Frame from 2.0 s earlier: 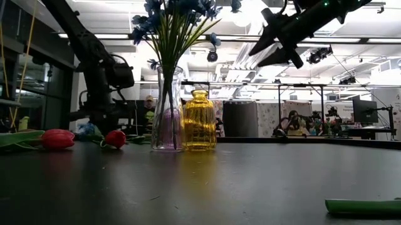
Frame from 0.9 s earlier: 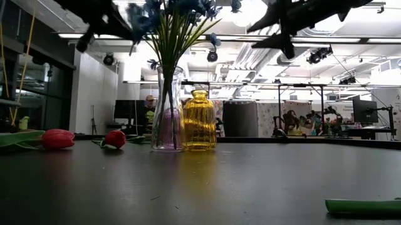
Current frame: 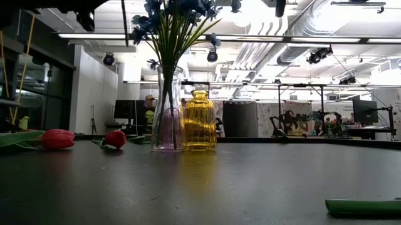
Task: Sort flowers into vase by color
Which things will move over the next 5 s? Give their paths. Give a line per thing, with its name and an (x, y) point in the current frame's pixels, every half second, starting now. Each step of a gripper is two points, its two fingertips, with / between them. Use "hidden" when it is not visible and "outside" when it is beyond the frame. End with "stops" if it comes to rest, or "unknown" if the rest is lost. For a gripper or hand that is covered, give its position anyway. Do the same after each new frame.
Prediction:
blue flower sprig: (123, 2) (142, 9) (150, 19) (154, 31) (156, 44) (153, 50) (154, 54) stops
left gripper: outside (143, 5)/(142, 3) (153, 17)/(152, 15) (158, 29)/(156, 27) (159, 41)/(157, 39) (148, 42)/(140, 21) (122, 24)/(108, 0) outside (31, 74)/(38, 70) (0, 118)/(12, 112) (0, 131)/(12, 128)

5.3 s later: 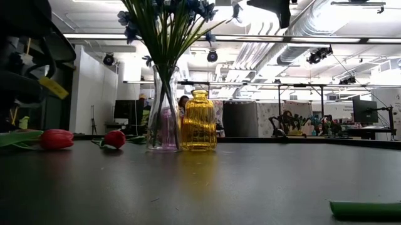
red tulip with broad leaves: (31, 140) (30, 140) (42, 142) (47, 143) stops
red tulip: hidden hidden (50, 89) hidden hidden hidden (183, 31) (179, 28) (175, 30) stops
left gripper: (0, 137)/(11, 136) (7, 134)/(10, 134) (59, 88)/(63, 86) outside outside outside (184, 8)/(183, 7) (180, 11)/(178, 10) (176, 23)/(175, 21) stops

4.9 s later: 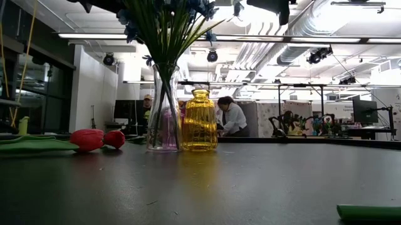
blue flower sprig: (138, 139) (138, 139) (138, 139) (138, 139) (138, 139) (138, 139) (138, 139) (138, 139) (139, 137) (157, 72) (141, 39)
red tulip: (173, 31) (173, 36) (172, 44) (169, 58) stops
left gripper: (174, 24)/(172, 22) (174, 29)/(173, 27) (170, 37)/(171, 32) (147, 52)/(154, 33) (96, 75)/(106, 63) (108, 93)/(118, 86) (121, 121)/(134, 118) (128, 139)/(141, 138) (132, 137)/(135, 136) (154, 73)/(157, 71) (139, 43)/(141, 41)
right gripper: (245, 0)/(246, 2) (246, 0)/(246, 4) (246, 0)/(246, 3) (246, 0)/(247, 0) outside (244, 0)/(246, 0) (243, 0)/(243, 3) (242, 0)/(242, 6) (242, 0)/(241, 7) (242, 0)/(241, 9) (242, 0)/(243, 13)

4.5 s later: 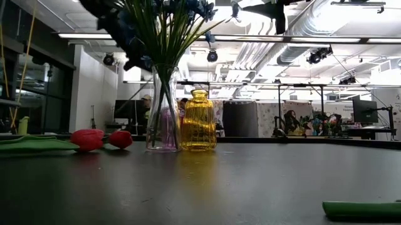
blue flower sprig: (157, 72) (141, 39) (139, 28) (147, 31) (153, 35) (157, 38) (160, 42) (164, 49) (168, 54) stops
left gripper: (154, 73)/(157, 71) (139, 43)/(141, 41) (139, 33)/(140, 31) (148, 37)/(149, 35) (154, 41)/(155, 39) (158, 44)/(159, 42) (160, 49)/(161, 44) (156, 55)/(155, 40) (139, 68)/(136, 48) (115, 92)/(115, 79) (79, 97)/(83, 85)
right gripper: (242, 0)/(241, 9) (242, 0)/(243, 13) (241, 1)/(244, 17) (241, 3)/(245, 20) (240, 4)/(246, 22) (240, 5)/(246, 23) (240, 3)/(245, 22) (242, 0)/(245, 11) (243, 0)/(246, 0) outside outside

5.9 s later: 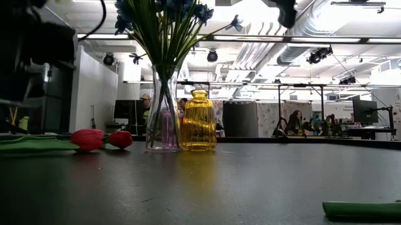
left gripper: (13, 106)/(25, 97) (30, 98)/(37, 84) (48, 90)/(49, 71) (55, 86)/(53, 66) (58, 83)/(56, 61) (69, 72)/(66, 48) (84, 59)/(80, 31) (98, 46)/(95, 14) (104, 41)/(100, 7) (104, 41)/(100, 7) (110, 45)/(109, 10)

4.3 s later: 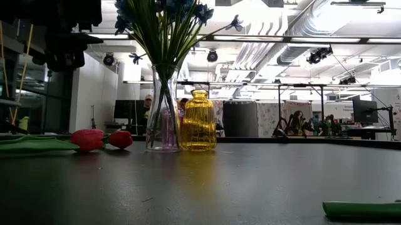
long green flower stem: (363, 210) (364, 210) (363, 205) (343, 168) (335, 153) stops
left gripper: (103, 41)/(100, 7) (106, 42)/(103, 8) (113, 47)/(114, 12) (110, 46)/(108, 11) (103, 47)/(102, 14) (66, 64)/(66, 37) (48, 79)/(48, 57) (53, 89)/(53, 68) (55, 100)/(55, 79) stops
right gripper: outside outside outside outside (370, 139)/(392, 135) (375, 145)/(387, 144) (375, 148)/(386, 152) (378, 149)/(390, 153) (386, 150)/(395, 152) (390, 153)/(400, 158) (392, 159)/(400, 167)

